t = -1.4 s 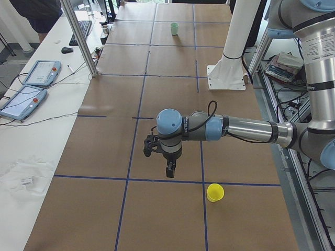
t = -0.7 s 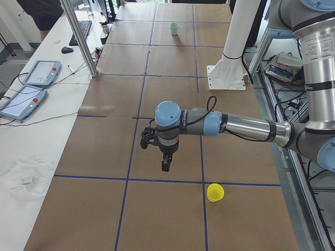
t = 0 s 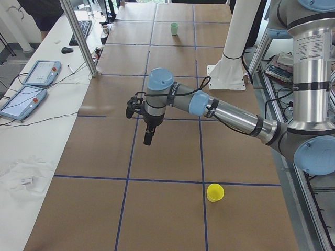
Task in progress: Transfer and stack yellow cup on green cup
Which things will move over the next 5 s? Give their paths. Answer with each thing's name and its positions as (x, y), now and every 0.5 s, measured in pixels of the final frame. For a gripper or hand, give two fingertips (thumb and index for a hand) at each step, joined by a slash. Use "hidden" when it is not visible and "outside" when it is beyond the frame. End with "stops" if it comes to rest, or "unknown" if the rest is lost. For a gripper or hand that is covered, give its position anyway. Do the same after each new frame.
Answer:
robot's left gripper: (148, 145)/(153, 129) (158, 131)/(156, 118) (179, 133)/(169, 124) (203, 138)/(187, 133) (213, 146)/(196, 142) (217, 159)/(200, 155) (219, 169)/(202, 165) (222, 177)/(205, 173) (223, 185)/(206, 181) (223, 195)/(206, 191) (223, 203)/(206, 198)

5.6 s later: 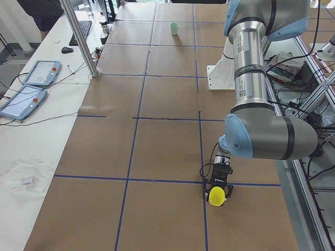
yellow cup: (217, 196) (211, 200) (188, 191) (155, 174) (122, 156) (110, 129) (113, 95) (115, 61) (123, 54) (132, 50) (137, 49)
robot's left gripper: (220, 206)/(207, 202) (219, 212)/(205, 209) (194, 212)/(181, 207) (163, 205)/(151, 198) (121, 180)/(114, 170) (97, 130)/(97, 119) (94, 81)/(99, 73) (111, 66)/(114, 60) (120, 59)/(122, 54) (129, 55)/(130, 50) (134, 56)/(135, 50)
robot's right gripper: (172, 3)/outside (172, 3)/outside (172, 3)/outside (173, 3)/outside (173, 3)/outside (173, 3)/outside (172, 3)/outside (169, 4)/outside (161, 9)/(161, 5) (153, 15)/(154, 11) (146, 21)/(148, 16)

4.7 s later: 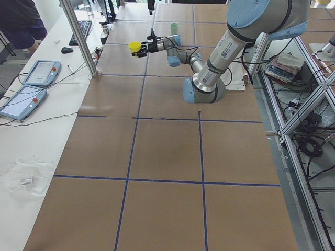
yellow cup: (136, 48) (138, 49) (139, 50) (139, 50) (139, 50) (139, 50) (139, 50) (139, 49) (137, 45) (130, 35) (122, 24)
green-handled reacher tool: hidden hidden hidden hidden (8, 15) (12, 21) (20, 21) (26, 19) (27, 15) (18, 11) (9, 6)
human hand on the left: outside outside outside outside outside (7, 26)/(11, 29) (25, 24)/(29, 29) (32, 22)/(36, 27) (30, 19)/(33, 22) (24, 14)/(28, 17) (18, 9)/(23, 12)
human hand on the right: outside outside outside outside (20, 2)/(25, 3) (19, 4)/(24, 6) (10, 4)/(14, 7) (7, 3)/(11, 6) (9, 2)/(13, 4) outside outside
robot's left gripper: (132, 55)/(133, 50) (135, 56)/(136, 51) (136, 56)/(137, 51) (136, 56)/(137, 50) (136, 56)/(137, 50) (136, 56)/(137, 50) (136, 56)/(137, 50) (136, 56)/(137, 51) (136, 58)/(138, 51) (136, 61)/(138, 54) (134, 58)/(137, 51)
robot's right gripper: (151, 16)/(153, 12) (139, 26)/(142, 21) (131, 36)/(135, 30) (137, 45)/(139, 38) (139, 47)/(140, 40) (140, 48)/(141, 43) (141, 48)/(141, 44) (140, 46)/(140, 45) (138, 42)/(138, 41) (128, 26)/(128, 26) (124, 19)/(124, 19)

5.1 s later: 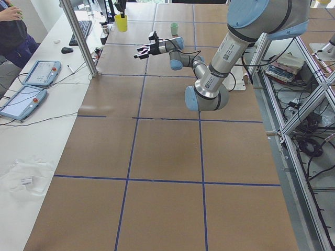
yellow cup: (121, 23) (135, 21) (149, 19) (162, 17) (166, 17) (170, 18) (173, 19) (173, 23) (174, 25) stops
green-handled reacher tool: (7, 5) (11, 7) (16, 9) (20, 11) (21, 11) (22, 10) (24, 9) (31, 6) (31, 11) (24, 22) (21, 19)
human hand on the left: (17, 8)/(22, 11) (19, 10)/(24, 14) (21, 12)/(27, 17) (23, 14)/(29, 19) (20, 15)/(26, 20) (17, 17)/(23, 21) (16, 18)/(22, 22) (22, 17)/(26, 20) (25, 20)/(30, 24) (27, 26)/(33, 31) (25, 24)/(30, 30)
robot's left gripper: (133, 57)/(136, 51) (120, 58)/(125, 51) (113, 71)/(119, 63) (118, 84)/(122, 73) (123, 88)/(127, 76) (123, 87)/(127, 76) (123, 87)/(127, 76) (124, 87)/(127, 75) (124, 86)/(127, 75) (124, 90)/(128, 79) (120, 102)/(127, 92)
robot's right gripper: (124, 19)/(124, 19) (133, 18)/(133, 18) (146, 15)/(146, 15) (163, 14)/(163, 14) (171, 14)/(171, 14) (172, 15)/(172, 15) (172, 16)/(172, 16) (172, 17)/(172, 17) (173, 18)/(171, 15) (172, 7)/(170, 2) (177, 1)/outside

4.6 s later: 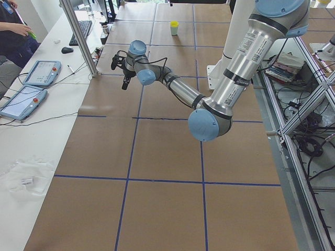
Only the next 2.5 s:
green-handled reacher tool: (23, 23) (21, 19) (19, 14) (16, 10) (22, 10) (29, 10)
human hand on the left: (28, 27)/(33, 32) (25, 23)/(30, 29) (22, 20)/(27, 26) (19, 17)/(24, 23) (19, 14)/(24, 20) (19, 12)/(24, 16)
robot's left gripper: (124, 91)/(128, 80) (119, 105)/(127, 95) (120, 141)/(129, 128) (141, 181)/(148, 163) (149, 188)/(155, 169) (151, 186)/(155, 167)
robot's right gripper: (173, 6)/(171, 1) (178, 1)/outside stops

